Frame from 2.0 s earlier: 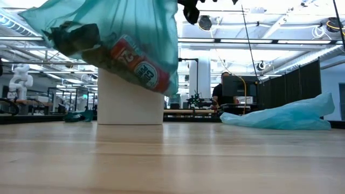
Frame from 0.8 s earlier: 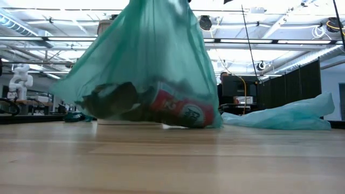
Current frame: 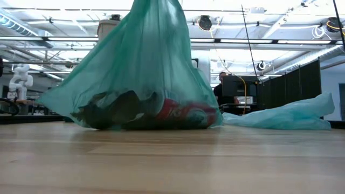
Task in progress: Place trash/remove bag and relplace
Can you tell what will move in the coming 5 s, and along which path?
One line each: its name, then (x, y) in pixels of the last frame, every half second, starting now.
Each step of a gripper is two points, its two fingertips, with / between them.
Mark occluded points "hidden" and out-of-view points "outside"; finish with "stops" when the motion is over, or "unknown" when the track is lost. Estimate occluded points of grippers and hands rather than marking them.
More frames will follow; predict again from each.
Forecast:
filled green trash bag: (143, 77) (147, 76) (151, 75) (155, 74) (155, 74) (155, 74) (157, 73) (168, 66) (168, 78) stops

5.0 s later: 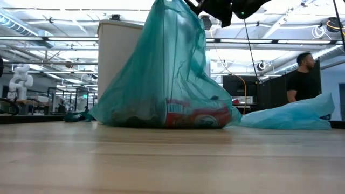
filled green trash bag: (168, 77) (167, 77) (166, 77) (165, 77) (165, 76) (165, 75) (164, 74) (164, 73) (166, 74) (173, 67) (186, 62)
robot's right gripper: outside outside/(181, 4) outside outside outside outside outside outside outside outside outside

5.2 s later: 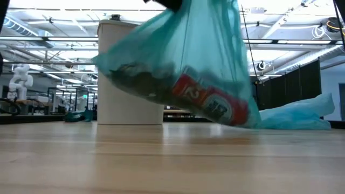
filled green trash bag: (191, 62) (229, 64) (200, 57) (171, 51) (173, 57) (190, 69) (183, 71) (178, 73) (178, 75) (170, 73) (154, 65)
robot's left gripper: (183, 7)/(187, 4) (208, 49)/(213, 47) (212, 63)/(217, 62) outside outside outside outside outside outside outside outside

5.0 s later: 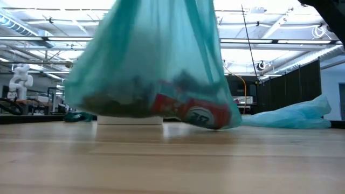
filled green trash bag: (154, 65) (105, 65) (100, 75) (100, 77) (100, 77) (100, 77) (105, 74) (124, 80) stops

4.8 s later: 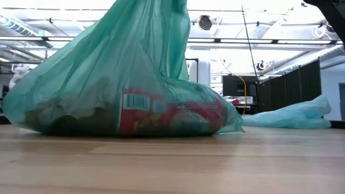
filled green trash bag: (124, 80) (124, 78) (125, 79) (126, 80) (129, 80) (136, 77) (117, 73) (67, 70) (43, 72) (26, 79) (16, 84)
robot's right gripper: outside outside outside outside outside outside outside outside/(176, 1) stops

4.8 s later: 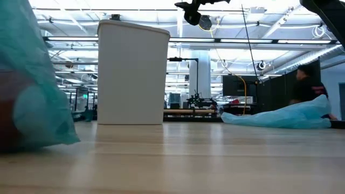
robot's right gripper: outside/(176, 3) outside/(176, 3) outside/(176, 3) outside/(173, 6) outside/(171, 6) outside/(171, 9) outside/(174, 11) outside/(174, 11) outside/(174, 11) outside/(172, 15) (167, 1)/(167, 12)

